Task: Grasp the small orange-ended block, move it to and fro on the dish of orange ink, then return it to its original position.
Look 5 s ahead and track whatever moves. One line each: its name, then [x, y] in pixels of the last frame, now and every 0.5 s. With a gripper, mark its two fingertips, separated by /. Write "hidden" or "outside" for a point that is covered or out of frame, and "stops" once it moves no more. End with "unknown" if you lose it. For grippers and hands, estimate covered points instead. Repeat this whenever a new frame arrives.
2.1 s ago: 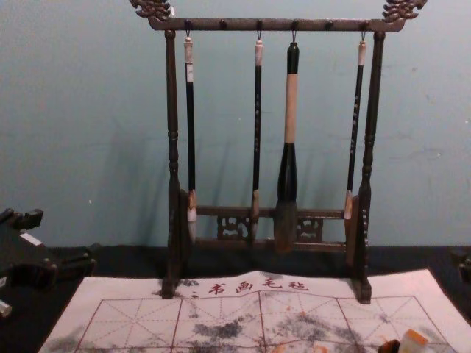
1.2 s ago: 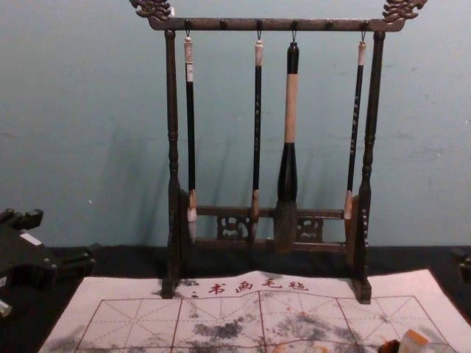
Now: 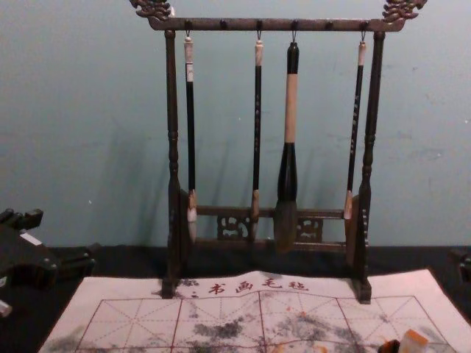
right gripper: [453, 257]/[462, 272] [458, 246]/[446, 274] [462, 234]/[429, 277] [451, 251]/[408, 303] [433, 299]/[400, 343] [430, 319]/[404, 352] [428, 326]/[409, 352] [428, 327]/[409, 352] [424, 329]/[406, 352] [416, 334]/[407, 352] [416, 338]/[407, 351]

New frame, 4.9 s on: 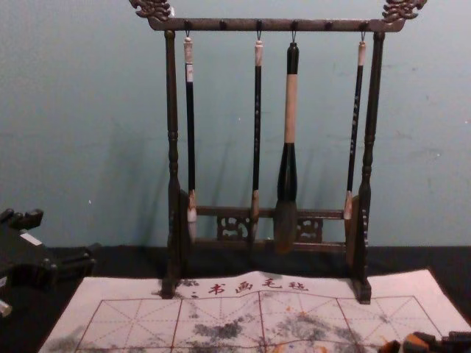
small orange-ended block: [411, 349] [411, 349] [413, 343] [417, 301] [379, 269] [330, 297] [304, 335] [290, 349] hidden hidden hidden
right gripper: [416, 338]/[407, 351] [416, 338]/[407, 351] [420, 327]/[410, 341] [429, 277]/[418, 290] [393, 241]/[381, 254] [343, 266]/[333, 282] [310, 311]/[302, 328] [290, 342]/[283, 352] [277, 352]/[270, 352] [266, 352]/[259, 352] [262, 347]/[255, 352]

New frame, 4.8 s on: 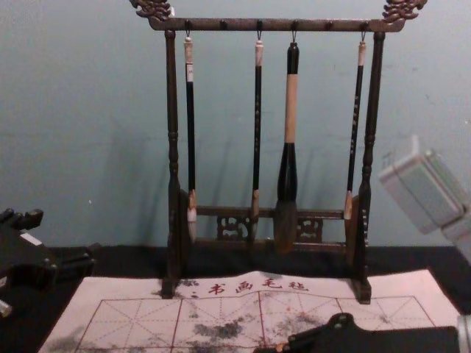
small orange-ended block: hidden [267, 349] [303, 349] hidden hidden [276, 351] [298, 351] hidden hidden hidden [283, 352]
right gripper: [258, 352]/[252, 352] [269, 337]/[261, 352] [305, 337]/[296, 352] [305, 346]/[296, 352] [298, 352]/[290, 352] [279, 347]/[272, 352] [297, 344]/[290, 352] [306, 346]/[298, 352] [295, 350]/[288, 352] [287, 352]/[279, 352] [290, 348]/[282, 352]

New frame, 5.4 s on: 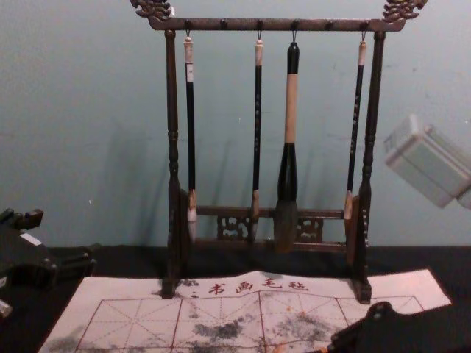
small orange-ended block: hidden hidden hidden [291, 352] hidden [309, 331] [343, 309] [381, 315] [420, 321] [423, 332] [417, 343]
right gripper: [309, 352]/[301, 352] [291, 352]/[283, 352] [275, 351]/[267, 352] [295, 347]/[287, 352] [303, 345]/[295, 352] [315, 311]/[305, 330] [358, 279]/[345, 297] [397, 285]/[384, 301] [435, 290]/[423, 306] [435, 307]/[424, 323] [426, 324]/[414, 341]

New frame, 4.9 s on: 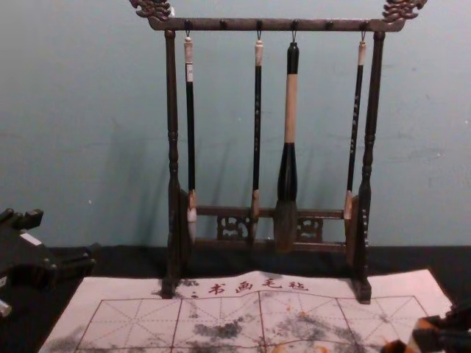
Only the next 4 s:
small orange-ended block: [418, 341] [414, 347] stops
right gripper: [428, 322]/[416, 339] [419, 331]/[408, 346] [419, 330]/[408, 346] [417, 323]/[419, 352] [425, 268]/[398, 308] [470, 210]/[428, 240] outside outside outside

